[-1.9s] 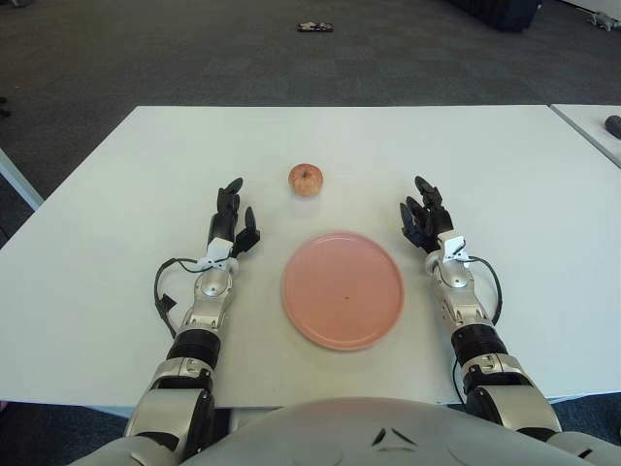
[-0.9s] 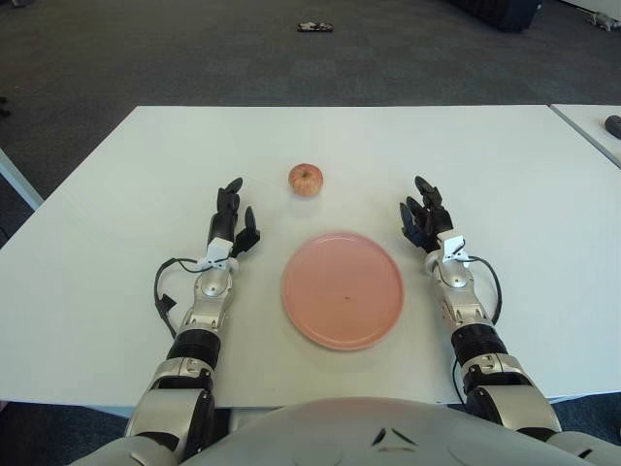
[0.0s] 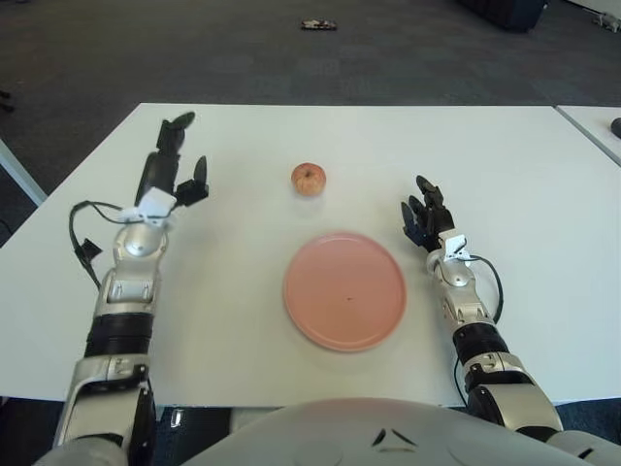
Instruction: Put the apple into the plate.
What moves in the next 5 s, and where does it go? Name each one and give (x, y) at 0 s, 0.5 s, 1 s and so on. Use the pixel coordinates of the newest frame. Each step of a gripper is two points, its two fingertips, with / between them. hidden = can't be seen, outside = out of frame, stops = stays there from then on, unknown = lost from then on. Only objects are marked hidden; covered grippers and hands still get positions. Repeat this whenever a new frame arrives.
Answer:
left gripper: (203, 156)/(193, 114) (192, 105)/(175, 50) (233, 90)/(213, 35) (263, 102)/(240, 44) (293, 113)/(267, 53) (309, 128)/(285, 68) (321, 143)/(301, 83) (330, 157)/(313, 100) (331, 172)/(316, 117) (323, 184)/(309, 132) (317, 191)/(303, 139)

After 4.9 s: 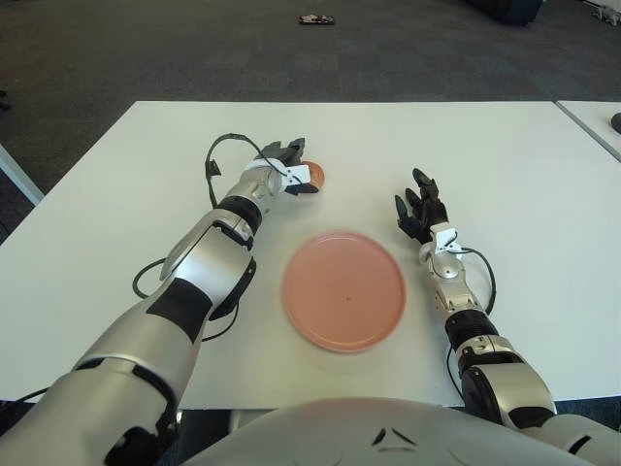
left gripper: (317, 190)/(303, 139) (314, 193)/(302, 140) (311, 196)/(301, 141) (312, 197)/(304, 141) (317, 195)/(307, 137) (321, 194)/(310, 137) (323, 201)/(313, 145) (323, 204)/(313, 149) stops

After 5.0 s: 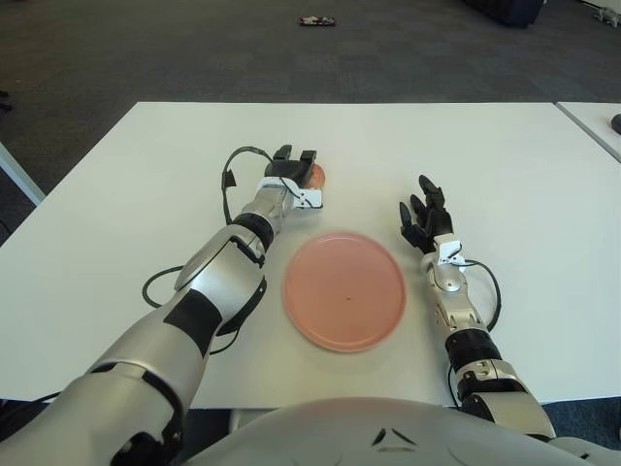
left gripper: (321, 205)/(314, 152) (318, 204)/(314, 157) (314, 205)/(316, 164) (314, 206)/(316, 165) (314, 207)/(316, 166) (314, 208)/(317, 167) (314, 207)/(313, 168) (316, 206)/(310, 169) (319, 201)/(307, 167) (320, 194)/(303, 162) (322, 186)/(303, 158)

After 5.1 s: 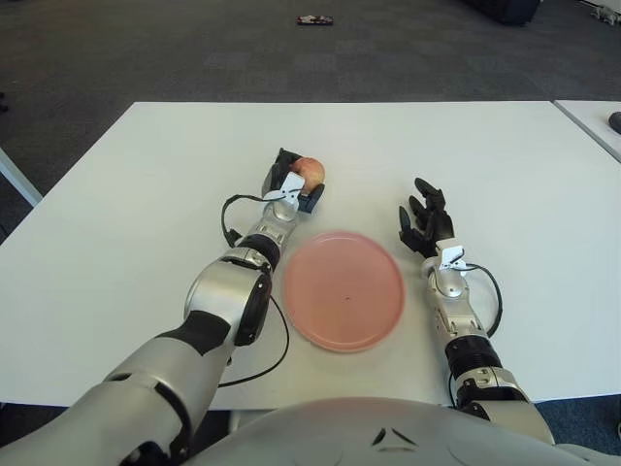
red apple: (307, 175) (310, 159) (314, 130) (323, 123) (327, 163) (323, 206) (317, 223) (318, 233) (320, 242) stops
left gripper: (322, 184)/(303, 157) (321, 162)/(300, 144) (321, 133)/(300, 115) (328, 136)/(315, 101) (330, 184)/(339, 142) (320, 230)/(342, 186) (310, 250)/(342, 208) (309, 260)/(344, 219) (308, 270)/(346, 230) stops

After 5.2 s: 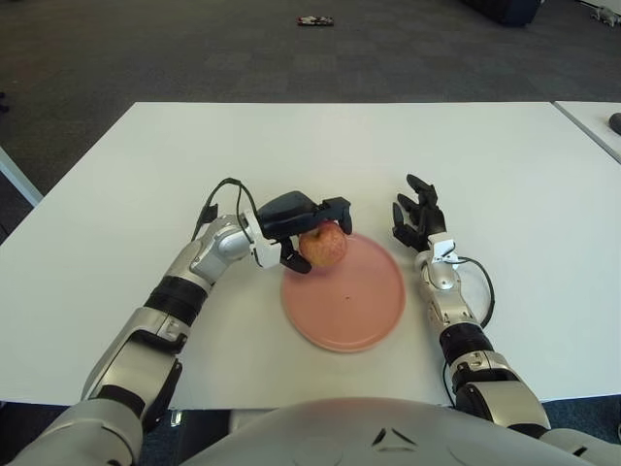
red apple: (322, 244) (323, 239) (325, 240) (329, 238) (340, 249) (345, 250) (351, 251) (357, 251) (345, 252) (341, 248) (345, 247)
left gripper: (310, 269)/(349, 233) (310, 265)/(349, 229) (311, 263)/(352, 230) (312, 260)/(357, 227) (316, 261)/(368, 218) (316, 245)/(363, 191) (316, 229)/(357, 164) (316, 214)/(352, 137) (288, 162)/(284, 95) (265, 139)/(243, 89) (257, 148)/(238, 110)

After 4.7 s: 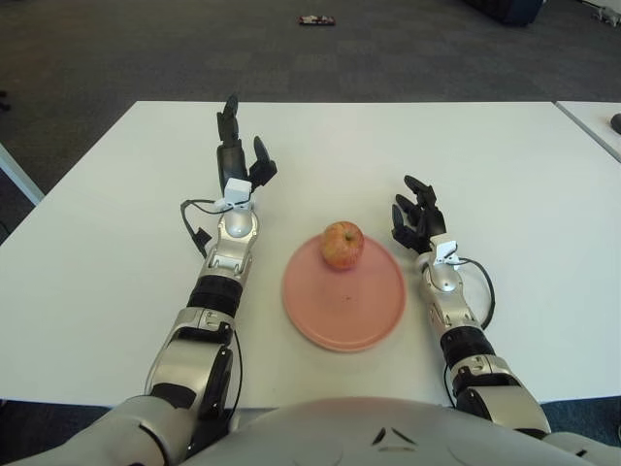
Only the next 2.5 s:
red apple: (342, 245) (347, 249) (353, 252) (377, 262) (366, 258) (349, 259)
left gripper: (257, 137)/(234, 96) (257, 155)/(241, 119) (257, 173)/(247, 142) (251, 189)/(242, 164) (245, 194)/(236, 173) (245, 191)/(237, 172)

